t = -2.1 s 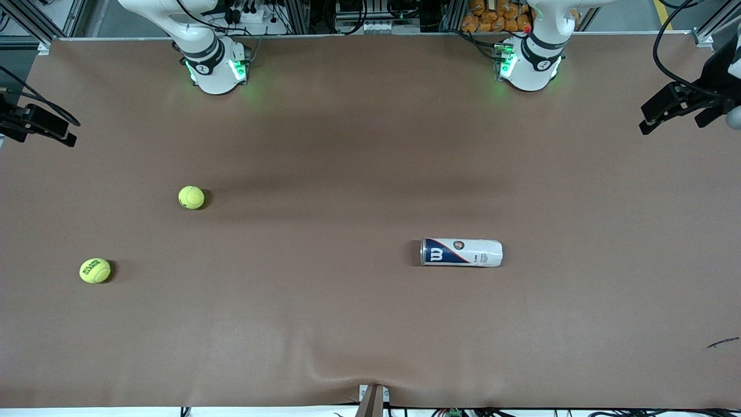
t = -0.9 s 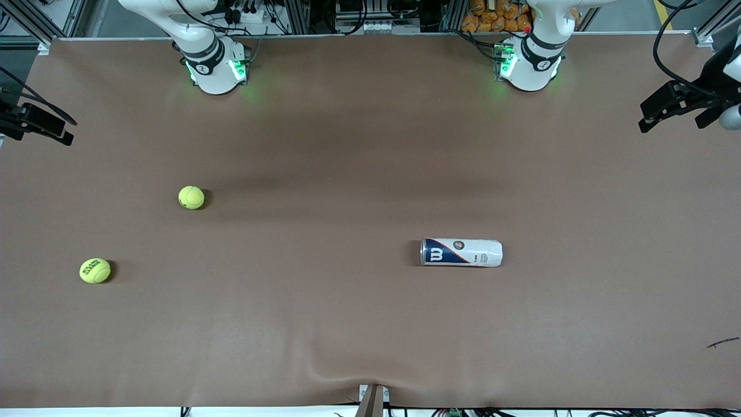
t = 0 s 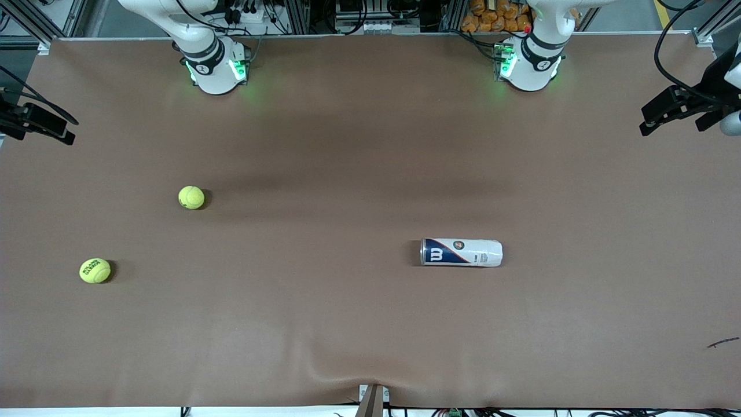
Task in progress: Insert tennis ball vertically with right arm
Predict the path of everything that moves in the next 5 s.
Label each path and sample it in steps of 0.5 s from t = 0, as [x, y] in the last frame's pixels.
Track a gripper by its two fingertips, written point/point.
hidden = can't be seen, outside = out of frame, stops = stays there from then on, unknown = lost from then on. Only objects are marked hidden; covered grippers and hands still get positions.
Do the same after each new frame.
robot's left gripper: [644, 132]/[696, 127] [642, 135]/[693, 130] [640, 134]/[692, 130] [584, 143]/[633, 145] [495, 177]/[536, 189] [462, 197]/[493, 215] [468, 214]/[486, 242] [469, 226]/[479, 256] [473, 233]/[480, 263] stops

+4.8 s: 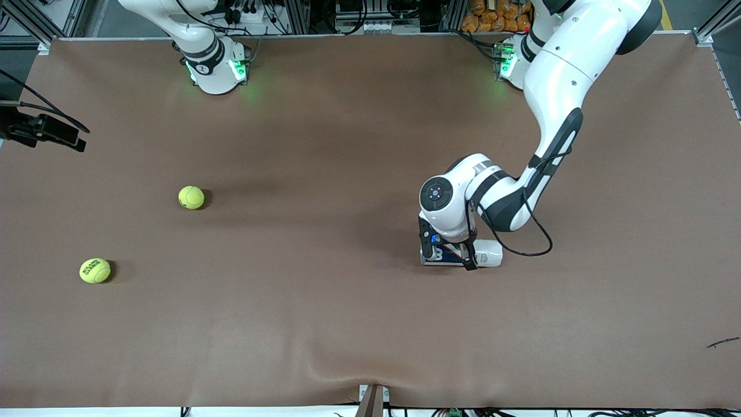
white and blue tennis ball can: [461, 253] [461, 253] [461, 253] [461, 251] [461, 252] [461, 255] [461, 254] [449, 253] [400, 245] [339, 227] [299, 213]
robot's left gripper: [468, 233]/[474, 263] [469, 239]/[475, 268] [468, 239]/[474, 268] [469, 237]/[474, 265] [471, 236]/[474, 265] [476, 239]/[479, 267] [476, 242]/[479, 265] [472, 244]/[476, 265] [417, 237]/[420, 258] [350, 228]/[357, 248] [300, 211]/[308, 231]

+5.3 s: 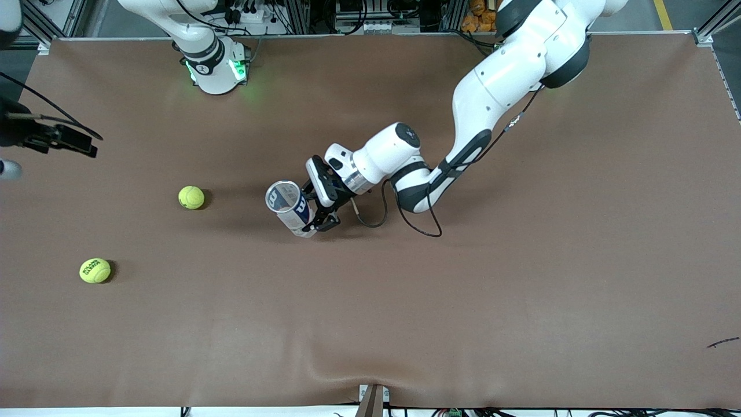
white and blue tennis ball can: [293, 210] [303, 214] [306, 216] [308, 218] stops
yellow tennis ball: [191, 197] [191, 197] [191, 197] [191, 197] [191, 197] [191, 197] [183, 201] [207, 202] [265, 203] [296, 210] [308, 223]
robot's left gripper: [295, 209]/[303, 230] [302, 213]/[310, 233] [304, 214]/[313, 234] [312, 220]/[320, 240] stops
robot's right gripper: [51, 150]/[95, 154] [93, 174]/[131, 178] [145, 191]/[178, 193] [168, 196]/[198, 197] [173, 194]/[202, 195] [181, 193]/[201, 194] [174, 196]/[195, 197] [184, 200]/[208, 203] [262, 194]/[284, 205] [293, 201]/[312, 214] [288, 202]/[315, 222]

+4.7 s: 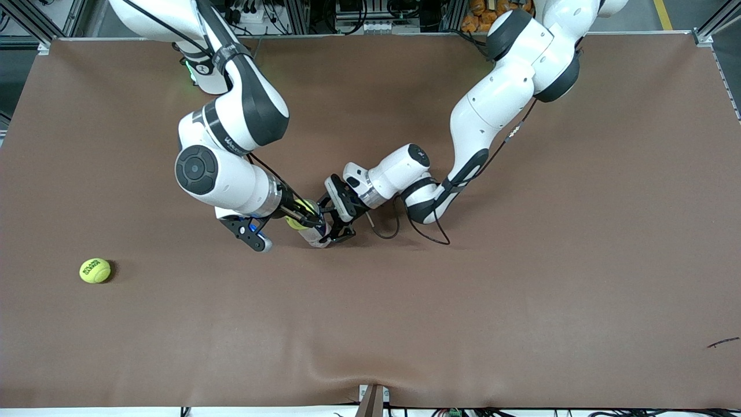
yellow tennis ball: [301, 214] [313, 229] stops
yellow tennis ball: [95, 271] [95, 271] [95, 271] [95, 271] [95, 271] [95, 271] [95, 271] [97, 270] [112, 270] [128, 253] [212, 228]
robot's right gripper: [294, 204]/[314, 218] [279, 207]/[305, 228] [191, 227]/[223, 241] [114, 238]/[148, 239] [83, 259]/[115, 247] [71, 272]/[101, 253] [78, 278]/[107, 258] [87, 277]/[107, 263] [103, 277]/[122, 264] [120, 257]/[141, 248] [205, 228]/[230, 228]

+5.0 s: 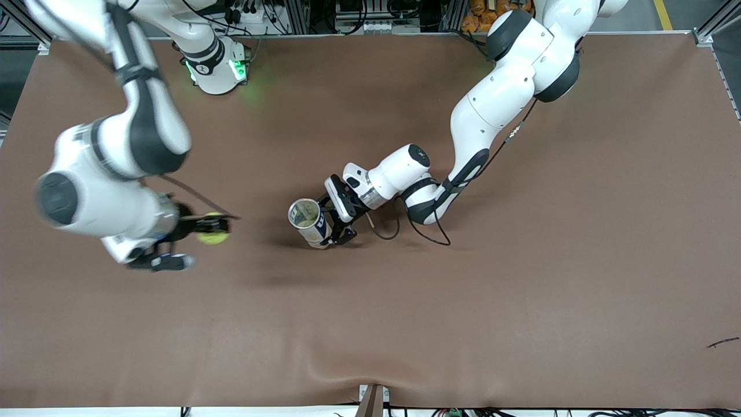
yellow tennis ball: [212, 228] [292, 196] [298, 205] [304, 213] [310, 222] stops
robot's left gripper: [310, 221]/[321, 244] [310, 221]/[321, 244] [310, 221]/[321, 244] [310, 221]/[320, 244] [310, 219]/[321, 244] [314, 216]/[327, 242] [332, 221]/[346, 247] [345, 231]/[362, 256] [368, 250]/[391, 272] [408, 257]/[438, 272] [471, 254]/[510, 262]
robot's right gripper: [204, 228]/[229, 228] [282, 192]/[306, 201] [293, 203]/[314, 215] [291, 206]/[318, 222] [282, 209]/[312, 227] [217, 217]/[251, 227] [137, 195]/[174, 196] [75, 174]/[116, 173] [54, 148]/[98, 146] [49, 134]/[93, 136] [36, 133]/[83, 136]

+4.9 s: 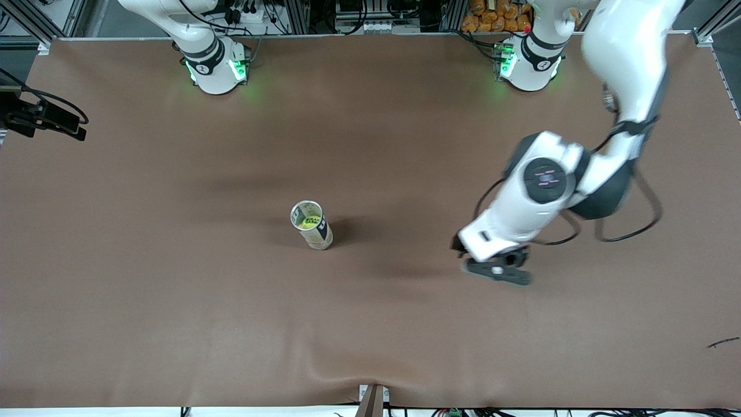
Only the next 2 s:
robot's left gripper: [459, 256]/[497, 265] [552, 238]/[597, 238] [616, 199]/[668, 192] [660, 144]/[709, 139] [644, 112]/[693, 109]

